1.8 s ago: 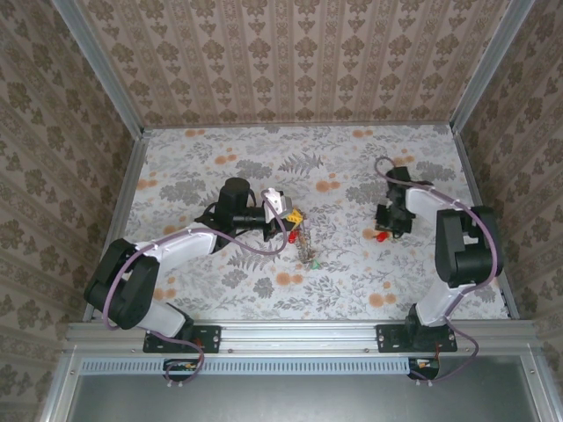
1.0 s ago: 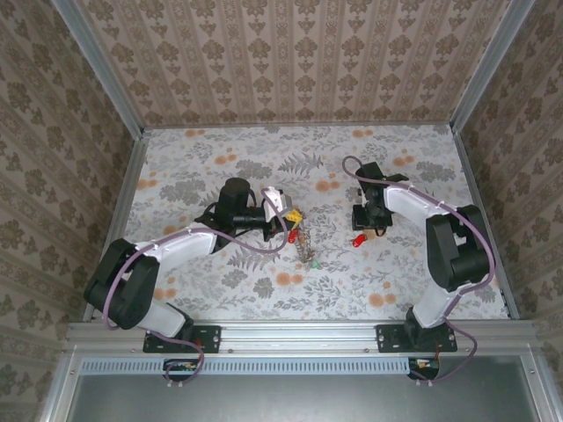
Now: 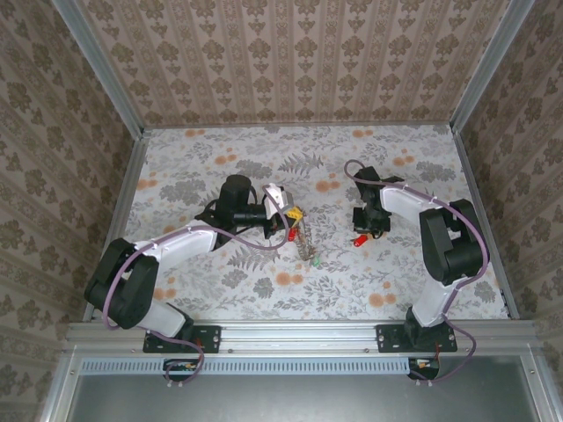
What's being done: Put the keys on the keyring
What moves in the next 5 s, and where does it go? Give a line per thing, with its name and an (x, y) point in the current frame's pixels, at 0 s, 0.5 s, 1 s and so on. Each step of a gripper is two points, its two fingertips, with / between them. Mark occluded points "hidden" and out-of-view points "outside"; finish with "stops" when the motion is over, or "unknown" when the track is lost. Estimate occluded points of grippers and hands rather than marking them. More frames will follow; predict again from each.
key with red tag: (361, 239) (361, 240) (361, 239) (361, 238) (361, 238) (361, 238) (359, 237) (351, 229) (336, 225) (326, 224) (318, 224)
robot's right gripper: (364, 232)/(367, 233) (365, 234)/(368, 234) (365, 233)/(368, 233) (364, 231)/(369, 231) (364, 230)/(368, 230) (364, 230)/(368, 230) (366, 231)/(367, 231) (351, 213)/(351, 213) (335, 215)/(335, 214) (324, 218)/(324, 217) (312, 218)/(312, 218)

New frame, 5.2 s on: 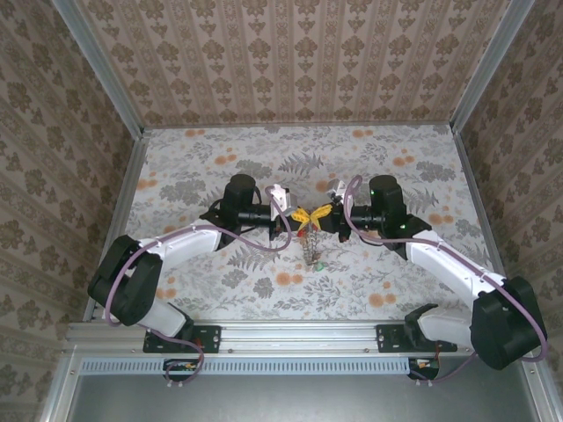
robot's right gripper: (311, 218)/(311, 217) (310, 213)/(310, 212) (311, 209)/(312, 209) (315, 209)/(315, 209) (316, 210)/(317, 209) (320, 214)/(321, 214) (314, 215)/(314, 215) (315, 211)/(315, 210) (317, 211)/(319, 209) (321, 213)/(325, 210) (317, 220)/(321, 211)

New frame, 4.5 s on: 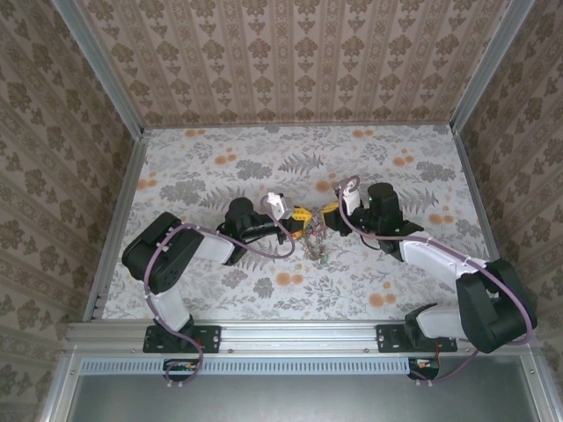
robot's left gripper: (310, 216)/(310, 216) (311, 220)/(311, 220) (310, 221)/(310, 221) (309, 220)/(309, 220) (309, 221)/(309, 221) (309, 221)/(309, 221) (309, 220)/(309, 221) (308, 217)/(309, 225) (312, 225)/(312, 233) (314, 229)/(314, 234) (314, 230)/(314, 232)
robot's right gripper: (321, 213)/(325, 210) (317, 220)/(321, 211) (314, 222)/(315, 216) (312, 221)/(313, 220) (311, 223)/(312, 218) (311, 222)/(312, 219) (313, 222)/(313, 221) (316, 226)/(316, 226) stops

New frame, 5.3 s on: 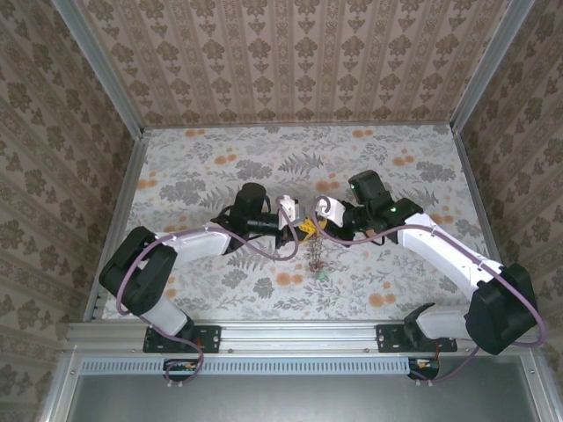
large metal keyring with clips and tags: (314, 247) (313, 247) (300, 242) (295, 244) stops
robot's left gripper: (315, 231)/(315, 231) (312, 229)/(312, 229) (293, 226)/(293, 226) stops
robot's right gripper: (317, 229)/(317, 229) (326, 212)/(332, 202) (334, 216)/(342, 214) (318, 222)/(327, 220) (322, 224)/(325, 223) stops

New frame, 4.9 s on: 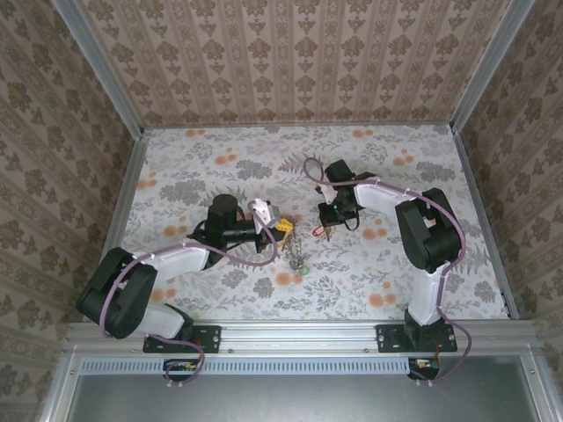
large metal keyring with clips and tags: (295, 244) (299, 243) (302, 244) (304, 244) (304, 243) (305, 242) (306, 240) (310, 239) (313, 240) (309, 241) (307, 245)
key with red tag: (321, 231) (320, 225) (313, 223) (306, 228) (303, 227) (305, 225) (307, 223) (312, 231) (336, 242) (361, 240) (361, 240)
robot's left gripper: (292, 228)/(292, 228) (296, 228)/(296, 228) (301, 228)/(301, 228) (303, 227)/(303, 227) (303, 226)/(303, 226) (302, 224)/(302, 224) (302, 223)/(302, 223) (304, 218)/(304, 218) (307, 221)/(307, 221) (304, 224)/(304, 224) (303, 227)/(303, 227)
robot's right gripper: (325, 223)/(325, 223) (327, 211)/(327, 211) (314, 216)/(314, 216) (304, 224)/(305, 224) (302, 221)/(302, 220) (305, 216)/(305, 215) (306, 216)/(306, 215) (309, 210)/(311, 208) (317, 208)/(320, 205) (318, 223)/(323, 216) (310, 226)/(312, 217)

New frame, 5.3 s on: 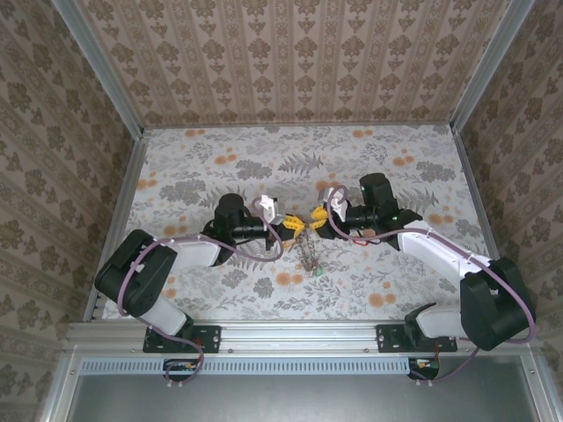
robot's right gripper: (309, 226)/(311, 217) (310, 228)/(312, 219) (307, 226)/(307, 223) (308, 227)/(308, 226) (312, 231)/(312, 230) (311, 232)/(311, 231) (312, 233)/(313, 227) (312, 224)/(313, 222) (314, 224)/(314, 224) (314, 227)/(315, 227) (320, 219)/(324, 211)

